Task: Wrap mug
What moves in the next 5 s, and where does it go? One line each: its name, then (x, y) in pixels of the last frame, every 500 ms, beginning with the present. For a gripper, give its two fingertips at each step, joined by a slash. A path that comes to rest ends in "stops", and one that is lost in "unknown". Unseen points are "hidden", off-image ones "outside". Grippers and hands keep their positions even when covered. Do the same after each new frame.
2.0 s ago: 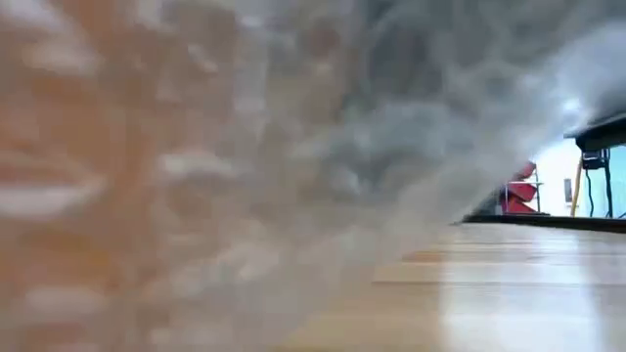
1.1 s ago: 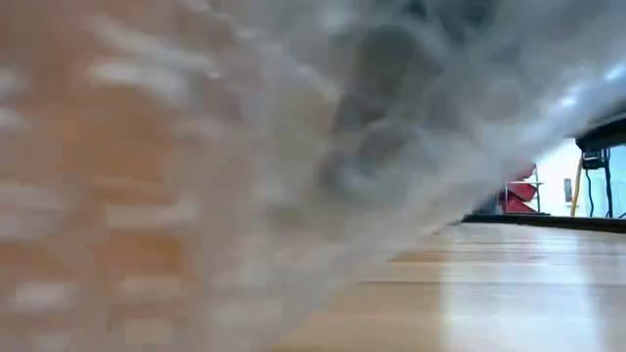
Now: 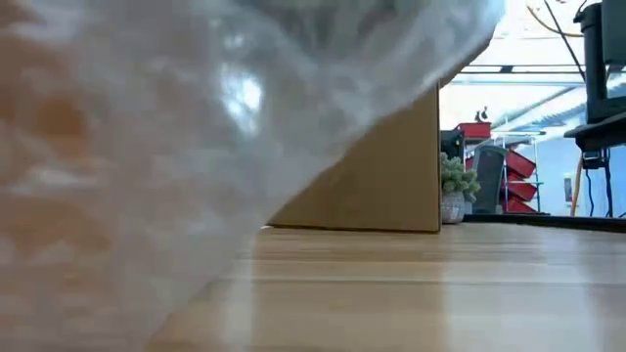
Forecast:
orange mug: (54, 171) (57, 168) (54, 162) (65, 158) (76, 156) (101, 156) (84, 147) (79, 142) (65, 155) (54, 156) (54, 159)
clear bubble wrap: (176, 142) (159, 142) (138, 137) (160, 137) (180, 137) (213, 137) (174, 132) (157, 127) (156, 132) (166, 137) (166, 137)
right gripper: (259, 68)/(264, 15) (259, 98)/(264, 25) (254, 131)/(259, 34) (251, 135)/(259, 40) (249, 137)/(259, 44) (261, 141)/(273, 53) (259, 105)/(265, 36) (259, 103)/(264, 25) (250, 112)/(260, 34) (231, 108)/(245, 30) (226, 89)/(238, 27)

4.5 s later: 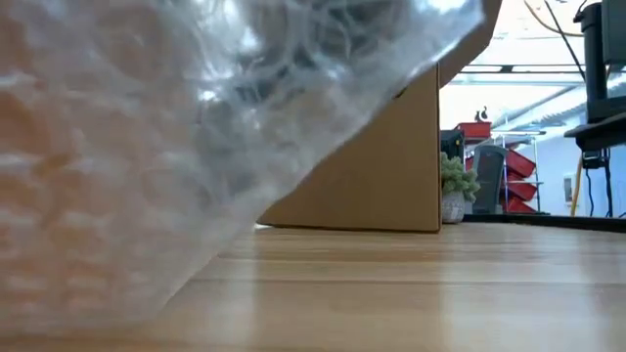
orange mug: (54, 156) (54, 159) (54, 161) (64, 157) (72, 155) (66, 161) (70, 161) (64, 166) (43, 171) stops
clear bubble wrap: (166, 137) (166, 137) (166, 137) (143, 145) (113, 154) (128, 149) (143, 141) (147, 142) (168, 141) (195, 138) (191, 142)
right gripper: (230, 108)/(245, 29) (225, 88)/(238, 27) (221, 68)/(231, 25) (219, 87)/(223, 29) (223, 148)/(216, 52) (221, 185)/(210, 65) (213, 180)/(210, 67) (201, 171)/(201, 68) (171, 150)/(176, 62) (171, 120)/(174, 52) (172, 112)/(176, 44)

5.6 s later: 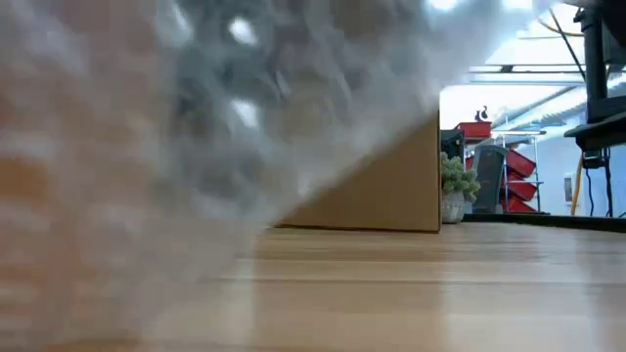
orange mug: (34, 171) (34, 171) (34, 171) (39, 171) (47, 171) hidden hidden hidden hidden hidden hidden
clear bubble wrap: (191, 142) (195, 138) (191, 137) (210, 142) (230, 142) hidden hidden hidden hidden hidden hidden

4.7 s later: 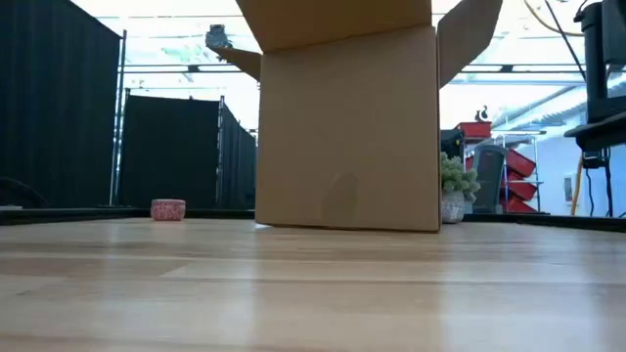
right gripper: outside outside outside (383, 64)/(398, 78) (390, 41)/(405, 54) (397, 19)/(412, 29) (401, 5)/(416, 15) outside outside outside (428, 19)/(437, 26)

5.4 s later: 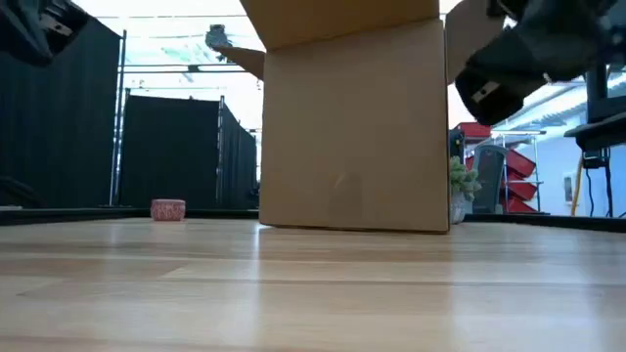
left gripper: (39, 61)/(49, 57) (22, 55)/(30, 46) outside outside outside (117, 63)/(121, 60) (113, 57)/(118, 54) stops
right gripper: (467, 64)/(471, 68) (485, 68)/(489, 73) (500, 76)/(504, 81) (506, 75)/(510, 81) stops

